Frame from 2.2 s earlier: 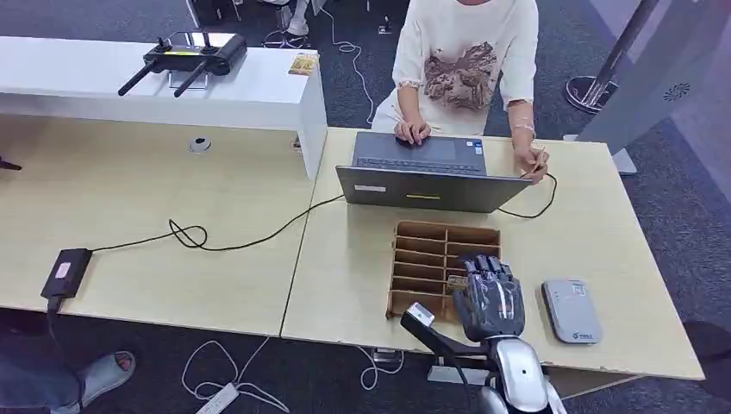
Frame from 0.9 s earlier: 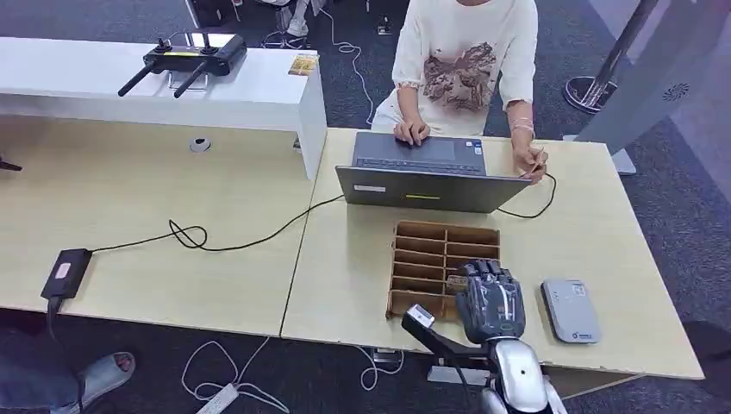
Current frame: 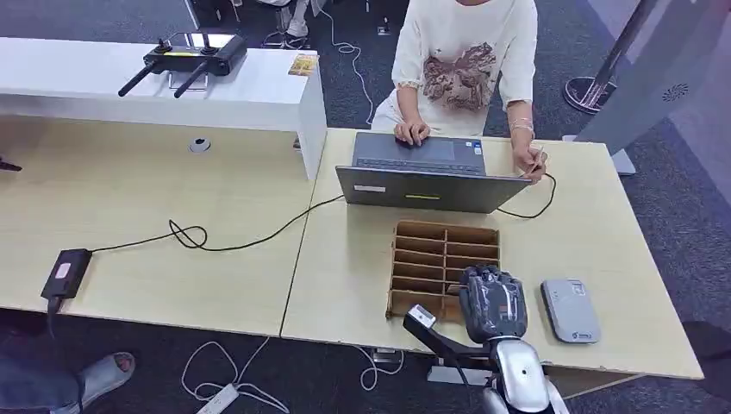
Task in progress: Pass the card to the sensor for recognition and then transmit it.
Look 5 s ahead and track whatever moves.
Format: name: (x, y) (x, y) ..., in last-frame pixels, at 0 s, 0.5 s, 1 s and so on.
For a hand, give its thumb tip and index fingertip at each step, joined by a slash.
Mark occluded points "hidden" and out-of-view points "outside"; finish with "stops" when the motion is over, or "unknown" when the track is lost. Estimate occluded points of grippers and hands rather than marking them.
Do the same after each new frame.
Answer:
gold hotel card: (464, 285) (468, 287) (474, 291) (486, 296) (489, 293) (489, 288) (483, 279) (476, 269) (473, 264) stops
robot hand: (466, 287)/(469, 278) (469, 288)/(473, 281) (477, 294)/(483, 286) (491, 300)/(499, 293) (495, 298)/(502, 290) (495, 294)/(500, 286) (491, 287)/(498, 280) (488, 281)/(496, 274) (486, 277)/(494, 270) stops

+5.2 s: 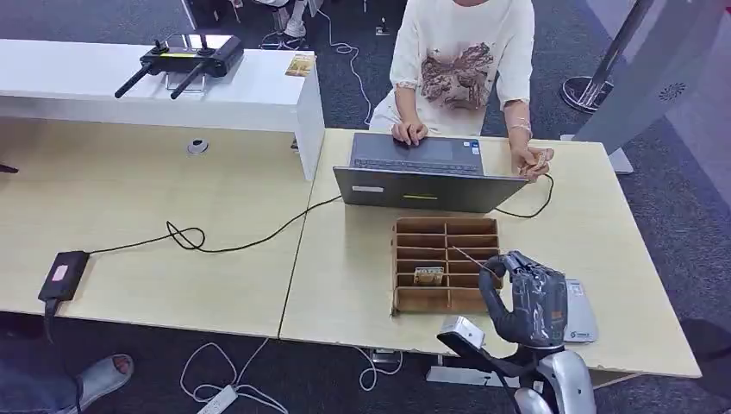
gold hotel card: (471, 258) (471, 258) (471, 258) (486, 199) (489, 162) (479, 164) (468, 164) (455, 153) (450, 137) (449, 118) (460, 108)
small stack of gold cards: (537, 164) (537, 164) (538, 164) (536, 161) (526, 146) (512, 125) (497, 111) (478, 120) (474, 123) (454, 120) (457, 118)
robot hand: (485, 271)/(492, 264) (485, 271)/(492, 264) (485, 271)/(492, 264) (498, 217)/(504, 209) (501, 181)/(506, 173) (492, 181)/(496, 173) (481, 180)/(486, 171) (468, 168)/(473, 159) (463, 150)/(466, 139) (462, 127)/(465, 117) (471, 117)/(474, 103)
human hand on the right: (533, 161)/(524, 175) (533, 161)/(524, 175) (534, 161)/(525, 175) (532, 161)/(523, 173) (521, 147)/(510, 158) (506, 125)/(491, 136) (488, 110)/(471, 122) (465, 121)/(451, 133) (460, 122)/(447, 133) (437, 114)/(428, 129) (444, 110)/(435, 126)

